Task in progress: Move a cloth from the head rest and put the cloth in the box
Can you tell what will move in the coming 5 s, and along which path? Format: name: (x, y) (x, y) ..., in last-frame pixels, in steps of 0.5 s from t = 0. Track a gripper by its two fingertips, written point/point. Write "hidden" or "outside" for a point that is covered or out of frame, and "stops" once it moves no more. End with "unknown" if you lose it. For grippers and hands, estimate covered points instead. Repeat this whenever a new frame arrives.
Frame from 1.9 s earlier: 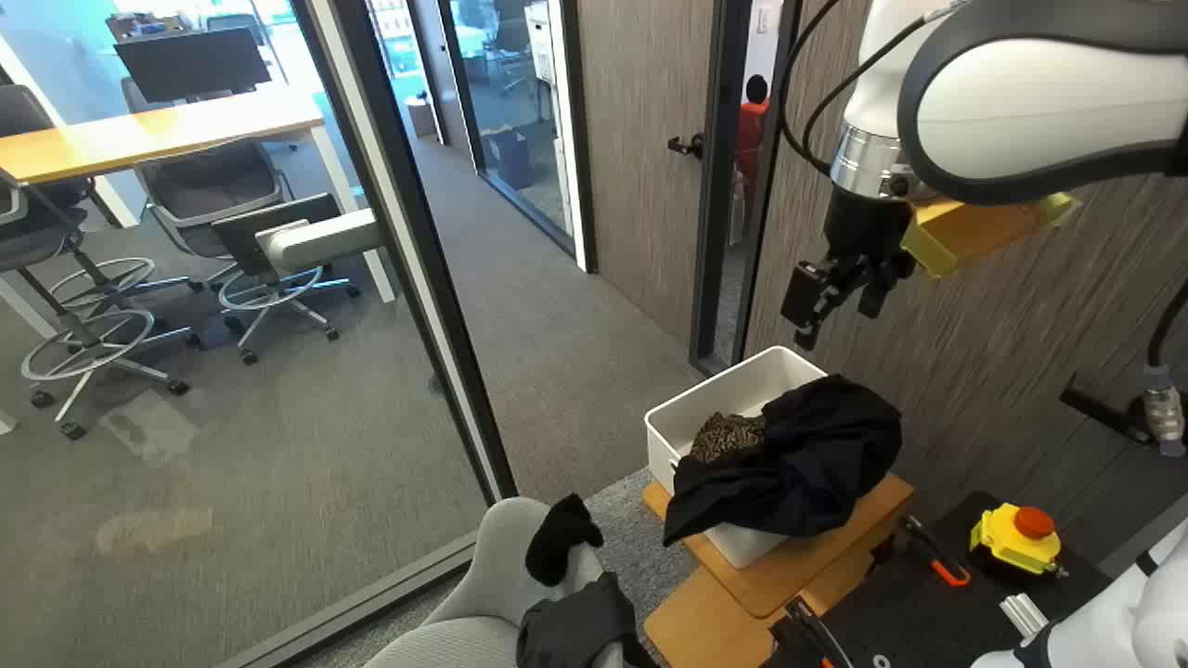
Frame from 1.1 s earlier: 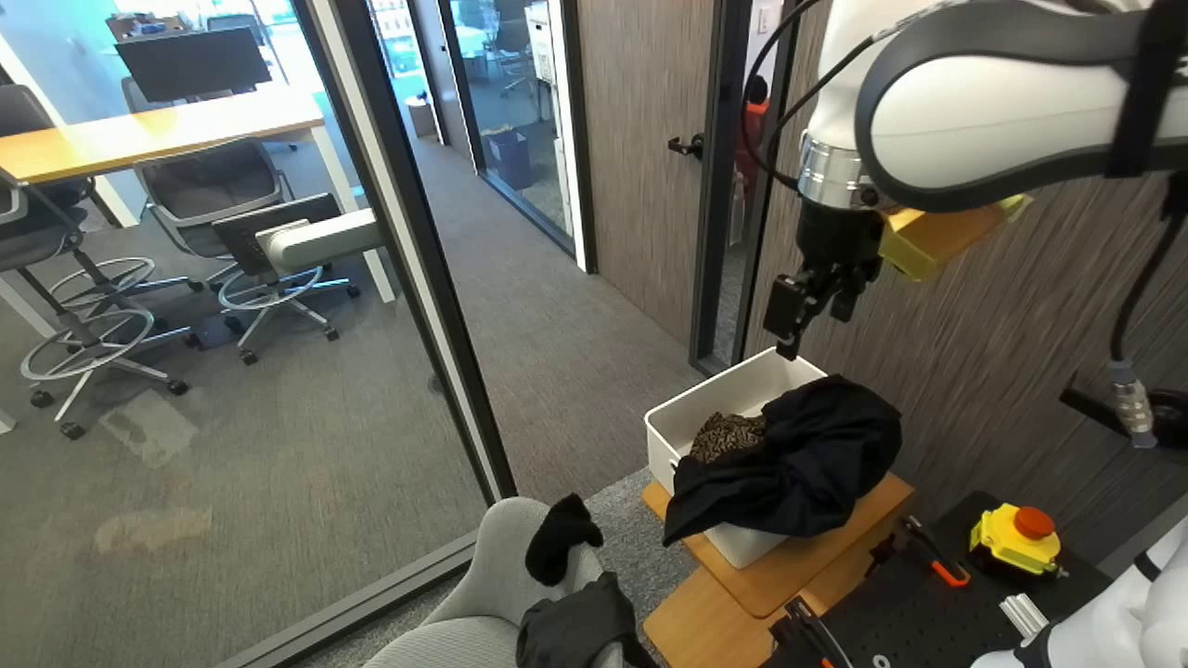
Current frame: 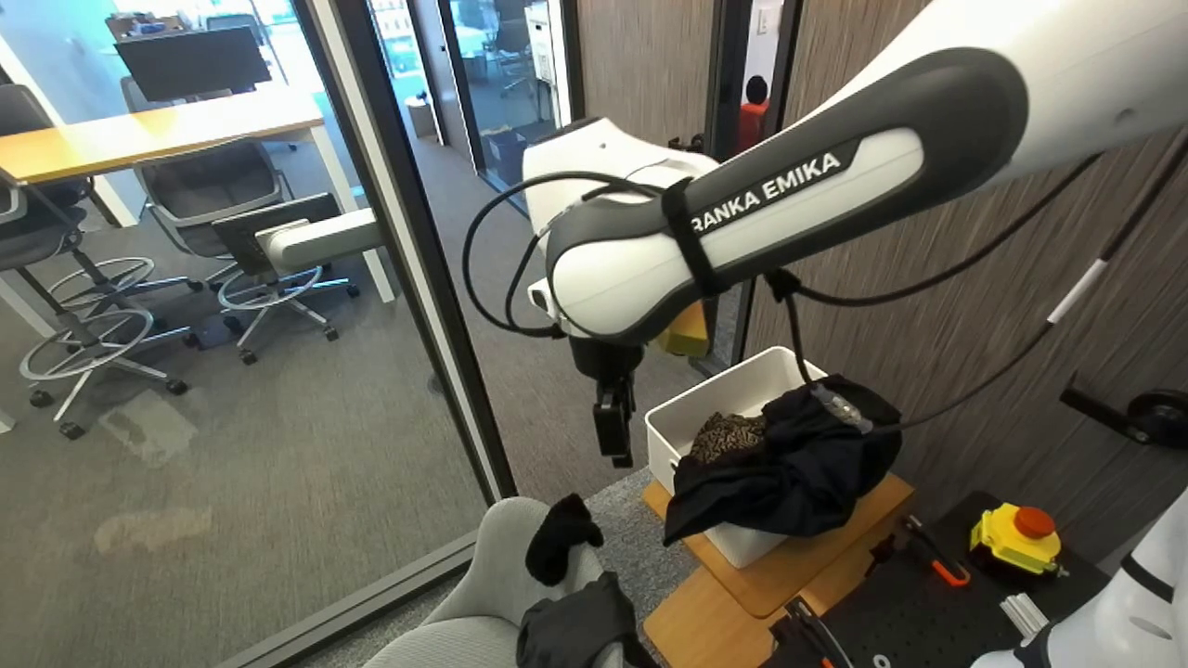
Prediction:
gripper: (629, 407)/(626, 457) (585, 498)/(605, 552) (569, 567)/(601, 617) (560, 615)/outside (551, 619)/outside (563, 610)/(577, 666) (574, 612)/outside (574, 601)/(588, 658) (572, 597)/(589, 654) (575, 603)/(587, 638) (580, 613)/(583, 622)

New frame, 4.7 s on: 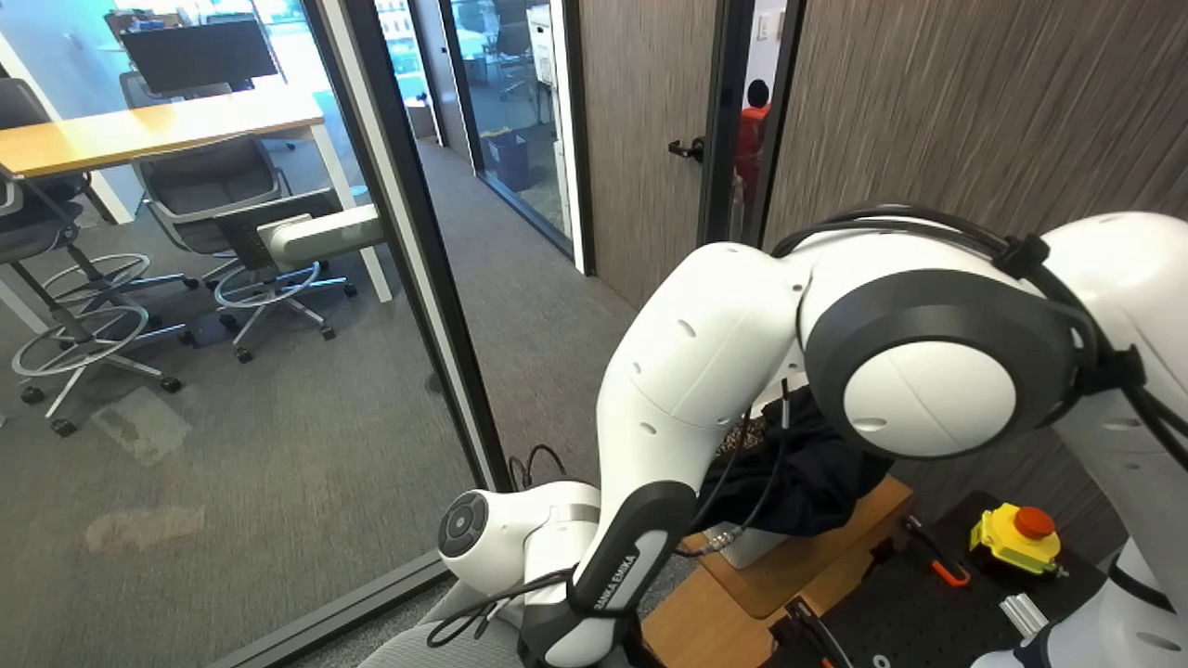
dark grey cloth: (577, 605) (579, 608) (581, 612) (578, 588) (598, 490) (673, 361) (759, 340) (754, 397) (744, 422) (736, 434) (731, 447)
gripper: (578, 608)/(584, 628) (580, 612)/(583, 622) (583, 608)/(586, 616) (589, 551)/(590, 559) (623, 436)/(622, 442) (681, 327)/(678, 331) (766, 306)/(762, 310) (770, 366)/(765, 368) (758, 391)/(753, 393) (758, 393)/(742, 399) (765, 385)/(732, 395)

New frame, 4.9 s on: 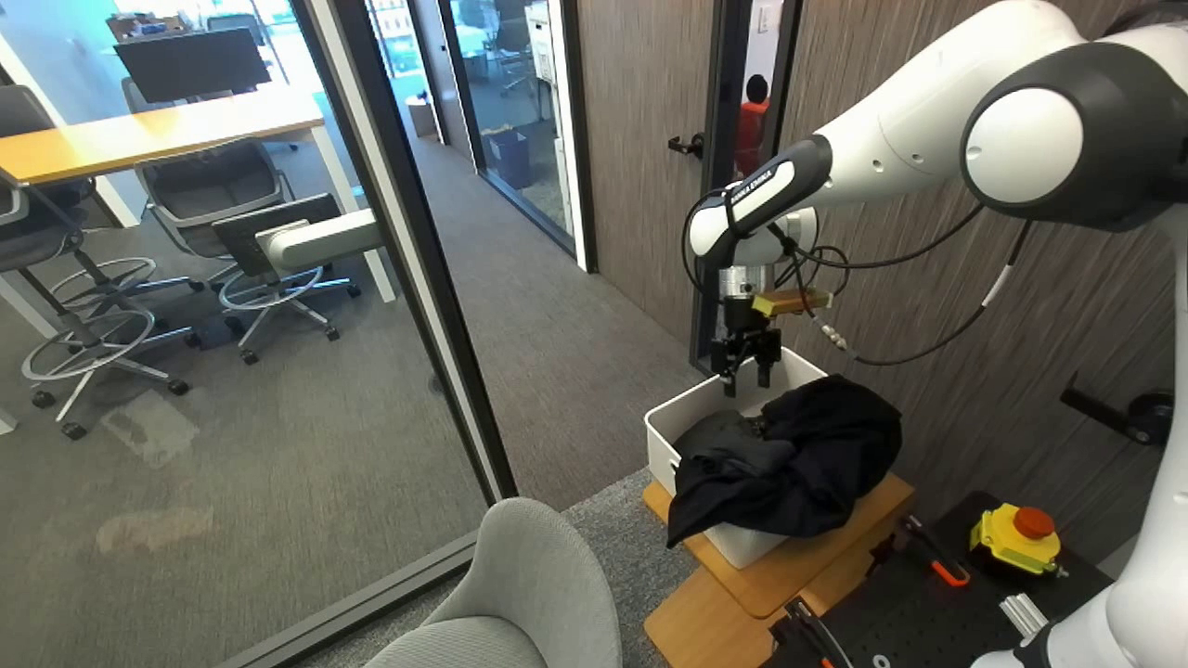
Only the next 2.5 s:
gripper: (764, 387)/(734, 397) (763, 378)/(729, 389) (779, 358)/(739, 376) (814, 356)/(768, 387) (835, 363)/(786, 396) (839, 366)/(788, 399)

